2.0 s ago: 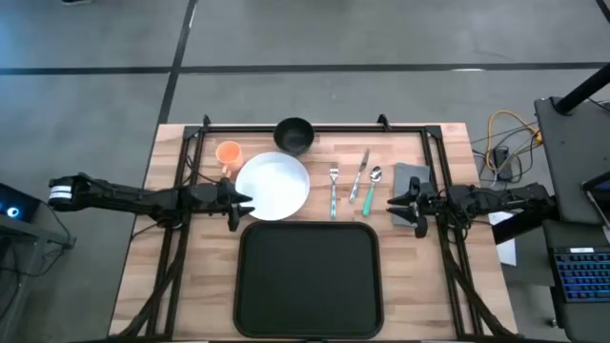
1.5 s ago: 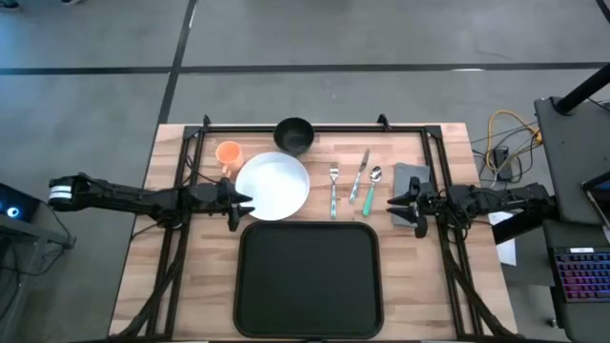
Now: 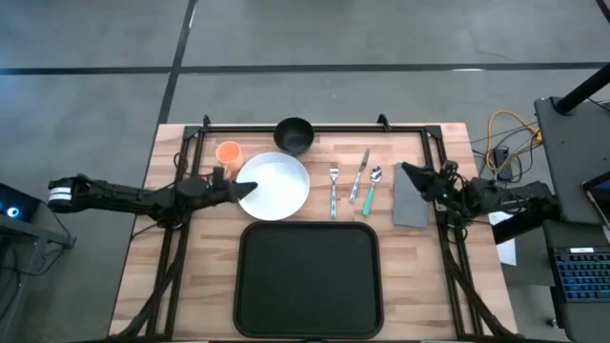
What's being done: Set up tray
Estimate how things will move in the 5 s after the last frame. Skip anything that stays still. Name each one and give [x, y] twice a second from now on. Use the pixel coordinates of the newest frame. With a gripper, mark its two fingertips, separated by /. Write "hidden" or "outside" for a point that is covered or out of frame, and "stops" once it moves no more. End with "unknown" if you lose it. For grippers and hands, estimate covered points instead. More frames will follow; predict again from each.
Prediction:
orange mug: [230, 157] [230, 157] [230, 157] [230, 157] [230, 157] [230, 157] [230, 157] [230, 157] [231, 156] [235, 164] [250, 206]
robot's left gripper: [256, 184]/[258, 184] [249, 160]/[250, 159] [254, 143]/[262, 147] [254, 138]/[262, 142] [236, 141]/[245, 143] [223, 131]/[232, 133] [211, 138]/[221, 139] [216, 147]/[225, 148] [218, 151]/[221, 152] [222, 145]/[222, 145] [242, 204]/[242, 204]
robot's right gripper: [403, 165]/[402, 163] [404, 156]/[404, 156] [398, 156]/[399, 157] [389, 167]/[391, 168] [384, 169]/[386, 169] [374, 165]/[377, 165] [363, 167]/[366, 166] stops

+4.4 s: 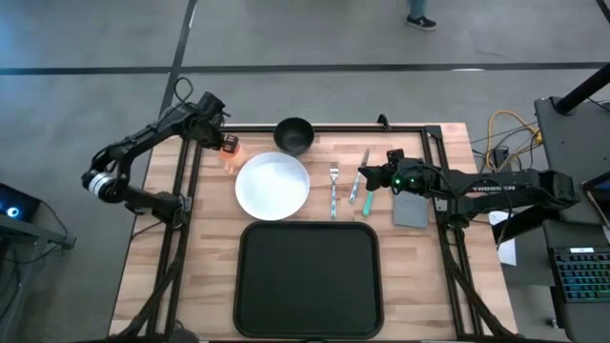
orange mug: [232, 155] [248, 198] [256, 236] stops
white plate: [273, 186] [273, 186] [273, 186] [273, 186] [273, 186] [273, 186] [271, 186] [275, 185] [287, 199] [300, 236] [313, 274]
robot's left gripper: [220, 146]/[220, 146] [241, 190]/[241, 190] [255, 221]/[255, 221] [256, 225]/[256, 226] [256, 214]/[257, 225] [254, 204]/[256, 215] [251, 206]/[253, 216] stops
robot's right gripper: [359, 168]/[363, 167] [359, 169]/[363, 168] [358, 175]/[362, 174] [354, 187]/[357, 187] [330, 190]/[338, 190] [307, 198]/[316, 198] [297, 193]/[306, 192] [306, 187]/[307, 187] [327, 174]/[327, 173] [356, 200]/[356, 200] [336, 242]/[336, 242]

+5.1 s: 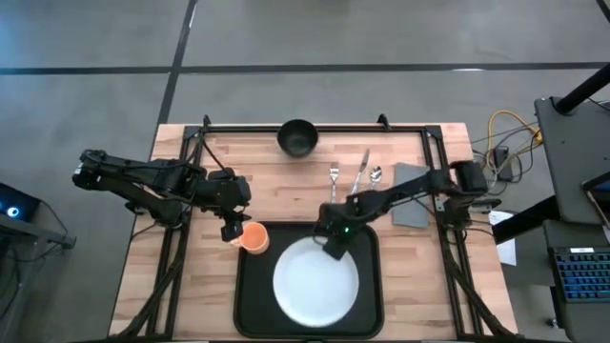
black bowl: [297, 138] [297, 138] [297, 138] [297, 138] [302, 138] [316, 169] [329, 231] [322, 272] [317, 278] [314, 278] [313, 280]
robot's right gripper: [334, 249]/[334, 249] [325, 235]/[330, 228] [327, 148]/[337, 147] [313, 138]/[322, 138] [317, 141]/[319, 141] [330, 150]/[330, 150] [330, 223]/[330, 223] [321, 256]/[321, 256] [317, 261]/[317, 253] [327, 267]/[327, 257] [342, 240]/[343, 231]

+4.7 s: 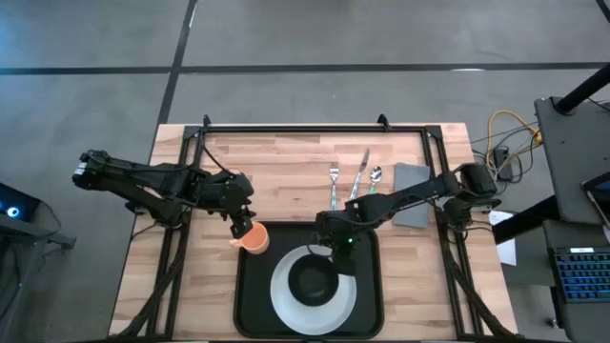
gray napkin: [411, 195] [411, 195] [411, 195] [411, 195] [411, 195] [411, 195] [411, 195] [411, 195] [416, 191] [402, 195] [377, 225]
robot's right gripper: [332, 266]/[332, 257] [354, 246]/[355, 238] [359, 273]/[357, 266] [344, 279]/[343, 271] [370, 245]/[372, 237] [411, 214]/[420, 211] [397, 214]/[406, 211] [388, 214]/[398, 212] [414, 207]/[420, 204] [404, 211]/[404, 211] [381, 234]/[381, 234]

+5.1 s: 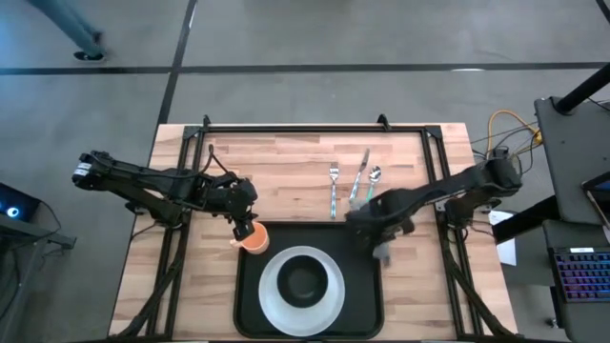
gray napkin: [372, 232] [363, 265] [361, 272] [360, 279] [358, 285] stops
robot's left gripper: [254, 204]/[258, 215] [256, 204]/[260, 214] [259, 210]/[263, 220] [257, 216]/[260, 226] stops
robot's right gripper: [377, 244]/[377, 244] [357, 281]/[357, 281] [359, 298]/[361, 297] [347, 309]/[356, 305] [360, 258]/[371, 256] [347, 256]/[355, 251] [334, 296]/[336, 287] [339, 330]/[340, 325] [332, 323]/[333, 319] [339, 321]/[340, 317] [356, 248]/[361, 246]

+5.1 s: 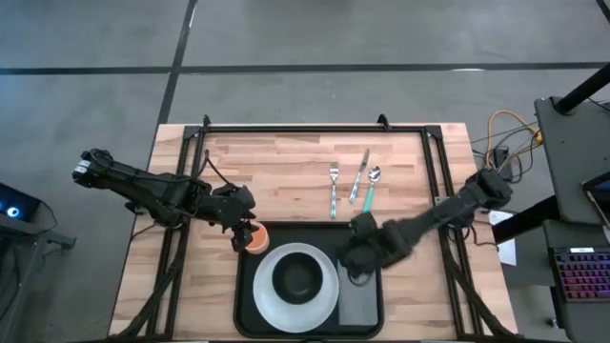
metal fork: [334, 190] [334, 190] [334, 190] [334, 190] [339, 192] [354, 210] [352, 252] [350, 278] [347, 283] stops
robot's left gripper: [255, 218]/[259, 228] [255, 214]/[259, 224] [257, 202]/[261, 212] [257, 195]/[262, 204] [255, 190]/[260, 199] [253, 186]/[258, 195] stops
robot's right gripper: [354, 240]/[359, 237] [337, 190]/[351, 185] [329, 187]/[342, 183] [330, 189]/[338, 186] [336, 187]/[336, 187] [353, 206]/[353, 206] [355, 261]/[355, 261] [346, 277]/[346, 277] [344, 281]/[348, 281] [354, 247]/[364, 247] [355, 183]/[364, 185]

